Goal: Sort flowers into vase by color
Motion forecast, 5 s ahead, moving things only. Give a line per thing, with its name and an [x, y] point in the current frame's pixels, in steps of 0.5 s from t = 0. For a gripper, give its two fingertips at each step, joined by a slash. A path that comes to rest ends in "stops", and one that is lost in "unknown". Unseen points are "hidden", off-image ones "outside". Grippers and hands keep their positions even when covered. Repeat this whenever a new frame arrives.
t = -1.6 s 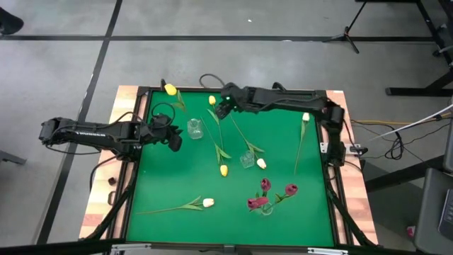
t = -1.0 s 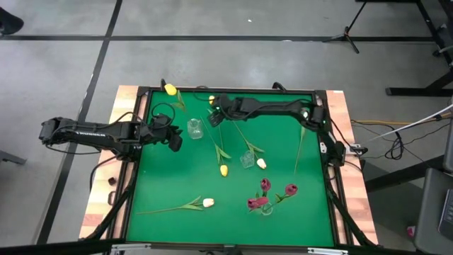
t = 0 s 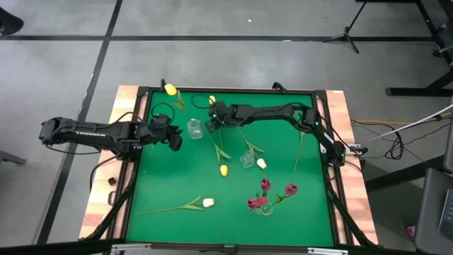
yellow tulip: [217, 119] [217, 119] [217, 119] [216, 120] [216, 120] [216, 119] [214, 115] [213, 107] [215, 79] [188, 98] [174, 113]
robot's left gripper: [179, 128]/[183, 131] [180, 130]/[183, 133] [180, 131]/[183, 133] [180, 131]/[183, 134] [181, 132]/[184, 135] [181, 132]/[184, 135] [181, 134]/[184, 136] [181, 136]/[183, 138] [182, 136]/[183, 139] [182, 134]/[181, 138] [187, 136]/[186, 141]
robot's right gripper: [214, 121]/[220, 119] [215, 126]/[218, 124] [223, 137]/[226, 135] [219, 138]/[227, 133] [219, 136]/[226, 131] [220, 139]/[224, 136] [223, 137]/[223, 137] [225, 121]/[225, 121] [229, 97]/[229, 97] [205, 113]/[205, 113] [195, 129]/[195, 129]

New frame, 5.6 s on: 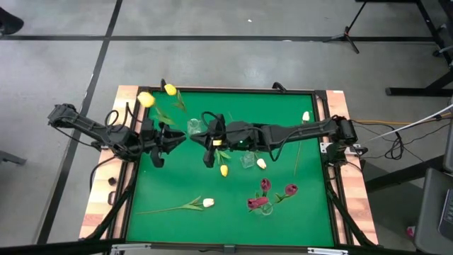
yellow tulip: [168, 121] [166, 123] [166, 129] [165, 126] [165, 121] [167, 119] [167, 119] [169, 118] [173, 116] [175, 111] [180, 109]
robot's left gripper: [186, 133]/[186, 138] [188, 134]/[188, 139] [188, 134]/[188, 138] [188, 134]/[188, 134] [186, 124]/[186, 124] [181, 117]/[181, 117] [180, 116]/[180, 116] [180, 117]/[180, 117] [183, 122]/[183, 122] [183, 114]/[183, 114] [185, 109]/[185, 109]
robot's right gripper: [192, 136]/[192, 136] [189, 140]/[189, 140] [190, 144]/[190, 144] [190, 142]/[190, 142] [199, 144]/[201, 136] [224, 126]/[228, 118] [227, 127]/[231, 119] [230, 128]/[234, 120] [237, 130]/[241, 122] [264, 121]/[268, 113] [270, 126]/[275, 118]

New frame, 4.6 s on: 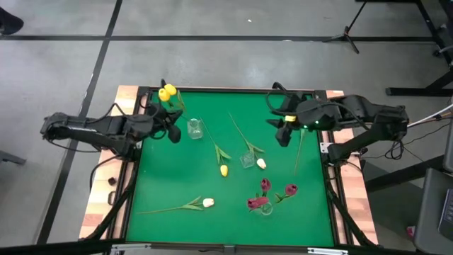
robot's left gripper: [183, 112]/[183, 112] [186, 110]/[186, 110] [187, 112]/[187, 112] [188, 113]/[189, 114] [186, 115]/[190, 118] [181, 121]/[184, 124] [181, 139]/[184, 143] [181, 144]/[183, 149] stops
robot's right gripper: [267, 121]/[271, 114] [271, 127]/[275, 119] [272, 133]/[276, 125] [272, 133]/[276, 125] [272, 138]/[275, 129] [272, 138]/[276, 129] [267, 138]/[272, 130] [230, 127]/[235, 120] [218, 137]/[222, 131] [214, 147]/[218, 141] [212, 150]/[216, 144]

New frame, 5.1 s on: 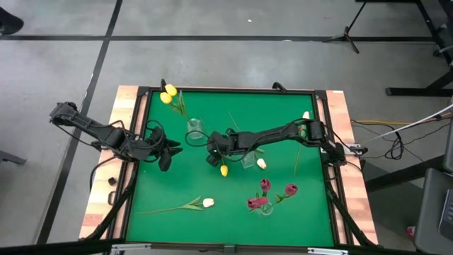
yellow tulip: [218, 150] [216, 151] [218, 145] [217, 131] [226, 108] [239, 103] [240, 116] [242, 117] [240, 111] [233, 111] [228, 114]
robot's right gripper: [212, 149]/[216, 144] [215, 151]/[218, 147] [217, 146]/[217, 146] [219, 131]/[219, 131] [225, 99]/[225, 99] [234, 99]/[234, 99] [234, 118]/[234, 118] [247, 113]/[247, 113] [236, 109]/[236, 109] [233, 106]/[233, 106] [227, 112]/[227, 112]

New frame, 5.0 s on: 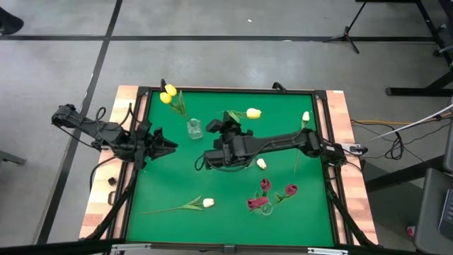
yellow tulip: [228, 114] [225, 117] [220, 119] [215, 121] [213, 120] [212, 119] [210, 119] [204, 115] [198, 108] [200, 107] [202, 106]
robot's right gripper: [227, 112]/[227, 112] [225, 115]/[225, 115] [223, 117]/[223, 117] [214, 120]/[214, 120] [213, 117]/[212, 116] [209, 124]/[208, 123] [210, 121]/[204, 118] [203, 112]/[196, 108] [200, 112]/[194, 108] [196, 115]/[190, 110] [197, 121]/[194, 113]

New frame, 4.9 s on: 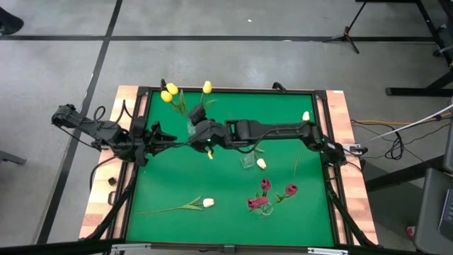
white tulip: [302, 138] [302, 138] [302, 138] [302, 138] [302, 138] [302, 138] [302, 138] [302, 138] [303, 138] [296, 133] [278, 120]
robot's right gripper: [196, 120]/[191, 114] [215, 123]/[213, 113] [261, 122]/[262, 111] [287, 97]/[295, 89] [307, 104]/[316, 103] [301, 124]/[309, 124] [298, 133]/[306, 134] [298, 134]/[306, 136] [302, 136]/[305, 136] [295, 134]/[296, 135] [276, 116]/[277, 116]

